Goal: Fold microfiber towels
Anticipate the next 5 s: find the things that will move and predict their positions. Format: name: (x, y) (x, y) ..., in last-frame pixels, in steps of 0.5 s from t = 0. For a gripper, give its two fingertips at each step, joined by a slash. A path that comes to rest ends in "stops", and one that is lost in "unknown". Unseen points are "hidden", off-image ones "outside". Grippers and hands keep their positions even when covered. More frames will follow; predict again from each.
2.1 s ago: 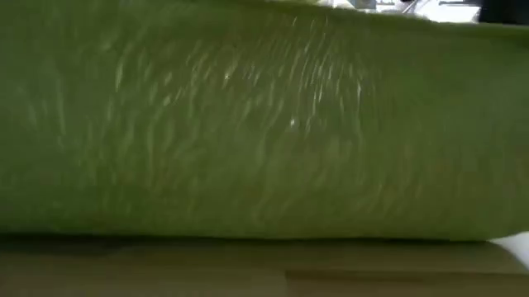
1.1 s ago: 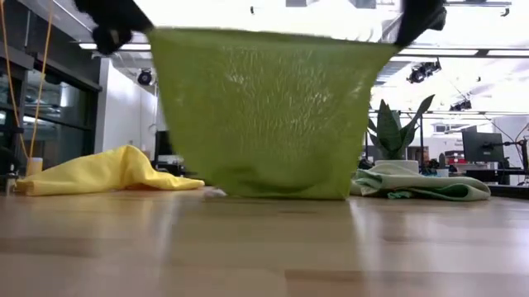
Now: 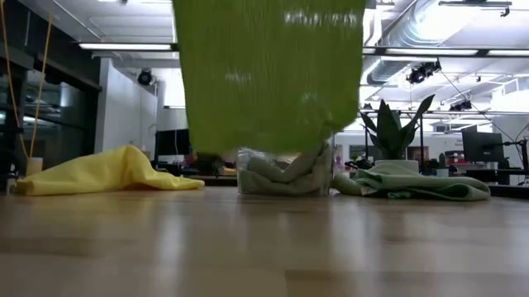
lime green microfiber towel: (271, 66) (262, 73) (227, 120) (255, 173) (234, 138) (240, 106) (239, 103) (188, 184) (199, 243) stops
robot's left gripper: outside outside (40, 49)/(40, 49) outside outside outside outside outside outside outside outside
robot's right gripper: outside (396, 24)/(396, 24) (453, 108)/(453, 108) (508, 134)/(508, 134) (494, 61)/(494, 61) (378, 23)/(378, 23) (422, 30)/(422, 30) outside outside (362, 153)/(363, 170) (359, 212)/(353, 231)

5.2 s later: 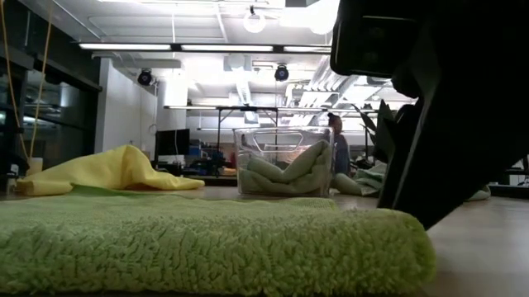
lime green microfiber towel: (200, 244) (197, 239) (198, 235) (215, 206) (186, 181) (183, 183) (182, 185) (180, 191) (174, 203) stops
robot's left gripper: outside outside outside outside (16, 71)/(16, 71) (45, 109)/(45, 109) (38, 137)/(38, 137) (57, 136)/(58, 136) (59, 115)/(58, 112) (16, 108)/outside outside
robot's right gripper: (402, 235)/(380, 247) (348, 212)/(342, 228) (354, 229)/(354, 229) (408, 151)/(408, 151) (337, 113)/(337, 113) (328, 138)/(328, 138) (327, 142)/(327, 142) (323, 143)/(324, 143) (331, 146)/(339, 149) (322, 139)/(323, 151) (330, 181)/(321, 186)

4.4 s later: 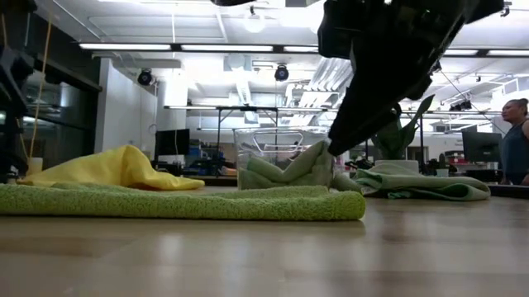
lime green microfiber towel: (174, 203) (172, 205) (170, 207) (169, 208) (169, 208) (169, 208) (176, 196) (184, 182) (189, 172) (185, 176) (182, 181)
robot's left gripper: (18, 90)/outside outside outside outside outside outside outside outside outside (14, 116)/(14, 116) (25, 129)/(25, 128)
robot's right gripper: (330, 140)/(330, 154) (328, 165)/(319, 171) (425, 223)/(395, 223) (410, 183)/(378, 190) (377, 173)/(354, 176) (355, 152)/(326, 155) (348, 234)/(324, 219) (357, 224)/(356, 224) (357, 142)/(357, 142) (339, 160)/(339, 160) (338, 161)/(338, 161)

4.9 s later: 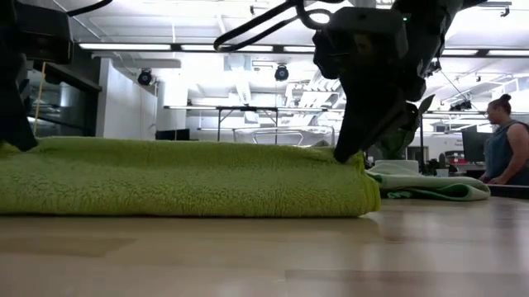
lime green microfiber towel: (182, 179) (180, 187) (179, 195) (178, 200) (178, 200) (182, 199) (207, 197) (341, 192) (343, 188) (338, 172) (312, 165)
robot's left gripper: (24, 128)/(24, 128) (29, 136)/(28, 133) (28, 102)/(22, 89) outside outside outside (2, 181)/(3, 176) (80, 98)/(79, 97) (201, 154)/(201, 154) (207, 194)/(207, 194) (216, 188)/(216, 188)
robot's right gripper: (339, 162)/(339, 162) (333, 159)/(338, 163) (382, 166)/(395, 173) (368, 176)/(395, 202) (335, 189)/(363, 217) (331, 196)/(358, 222) (372, 213)/(373, 213) (455, 173)/(455, 173) (437, 159)/(437, 159) (376, 99)/(376, 99) (302, 91)/(302, 91)

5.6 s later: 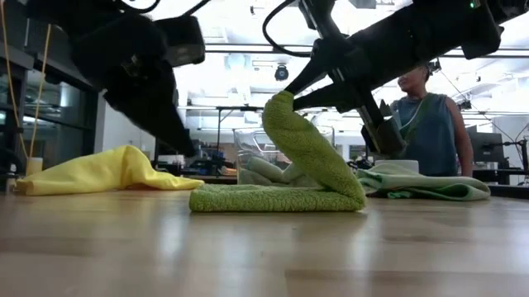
lime green microfiber towel: (293, 170) (277, 167) (274, 173) (270, 180) (267, 186) stops
robot's left gripper: (193, 136)/(193, 136) (189, 196)/(189, 196) (196, 181)/(196, 181) (181, 177)/(181, 177) (206, 65)/(206, 65) (217, 170)/(217, 170) (212, 146)/(212, 146) (158, 90)/(158, 90) (140, 43)/(140, 43) (156, 145)/(156, 145) (170, 200)/(170, 200)
robot's right gripper: (269, 110)/(269, 110) (239, 112)/(239, 112) (231, 131)/(232, 132) (211, 99)/(231, 132) (276, 126)/(296, 146) (304, 177)/(316, 184) (337, 150)/(346, 156) (391, 164)/(409, 171) (388, 139)/(420, 179) (320, 178)/(353, 214) (303, 180)/(336, 216)

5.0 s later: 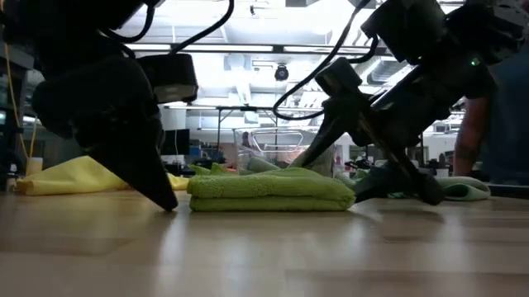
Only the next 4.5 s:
lime green microfiber towel: (269, 190) (259, 183) (271, 140) (284, 97) (290, 88) (288, 132) (287, 153) (287, 158) stops
robot's left gripper: (170, 200)/(170, 200) (189, 197)/(189, 197) (143, 181)/(143, 181) outside outside outside outside outside outside outside
robot's right gripper: (303, 180)/(336, 216) (284, 184)/(314, 218) (302, 181)/(303, 182) (315, 27)/(315, 27) (300, 67)/(300, 67) (278, 111)/(278, 111) (322, 147)/(322, 147) (313, 143)/(325, 147) (314, 109)/(333, 113) (368, 71)/(384, 92)

